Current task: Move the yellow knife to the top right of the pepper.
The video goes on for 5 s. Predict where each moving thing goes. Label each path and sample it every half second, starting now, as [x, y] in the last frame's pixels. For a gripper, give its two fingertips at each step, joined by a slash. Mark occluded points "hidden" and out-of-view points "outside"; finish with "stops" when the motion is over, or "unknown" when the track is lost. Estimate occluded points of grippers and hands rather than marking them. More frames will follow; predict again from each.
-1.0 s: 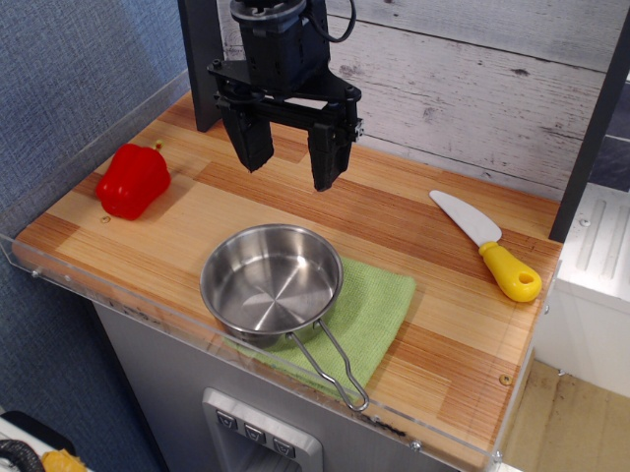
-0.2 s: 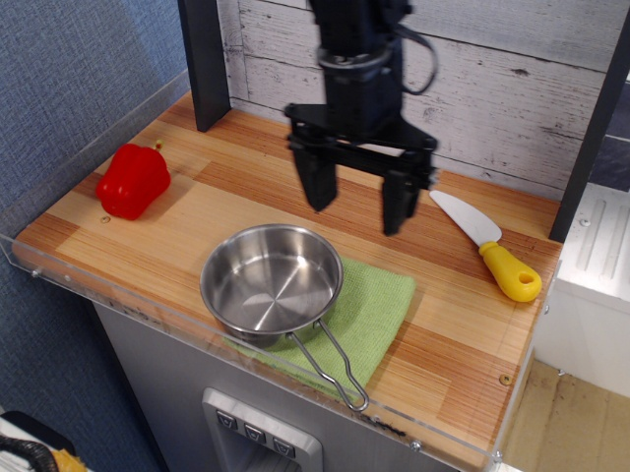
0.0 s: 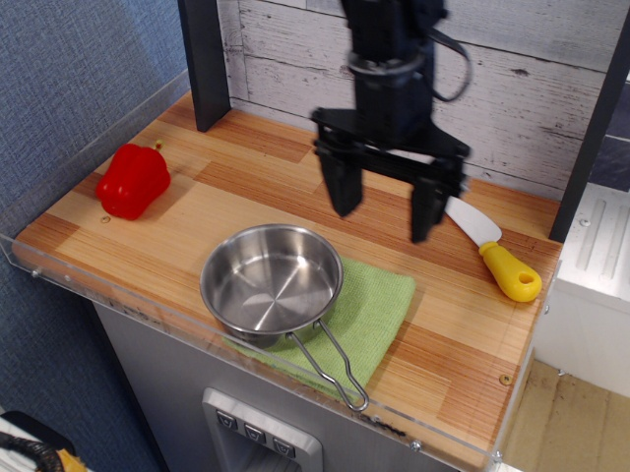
yellow-handled toy knife: [489, 248] [489, 248] [489, 248] [490, 249] [491, 250] [478, 253] [478, 253] [487, 256] [454, 266] [375, 174] [278, 112]
black robot gripper: [345, 213]/[419, 240] [401, 224]/[477, 250] [457, 235]/[534, 261] [450, 249]/[525, 270] [446, 265]/[522, 278] [449, 289]/[527, 299] [445, 287]/[520, 297] [462, 288]/[510, 297] [411, 289]/[454, 308] [338, 195]/[377, 208] [234, 130]/[270, 142]

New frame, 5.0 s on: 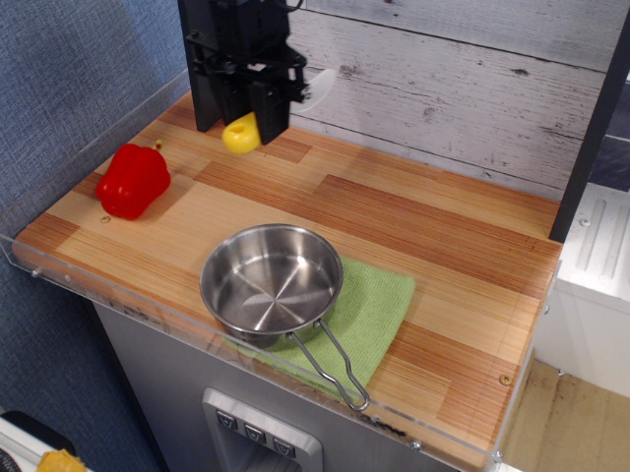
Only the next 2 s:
yellow-handled toy knife: [278, 112] [262, 127] [270, 175] [265, 169] [265, 169]
black robot gripper: [234, 130]/[270, 142] [216, 144]/[252, 155] [230, 192]/[263, 204] [216, 181]/[256, 194] [192, 143]/[248, 158]

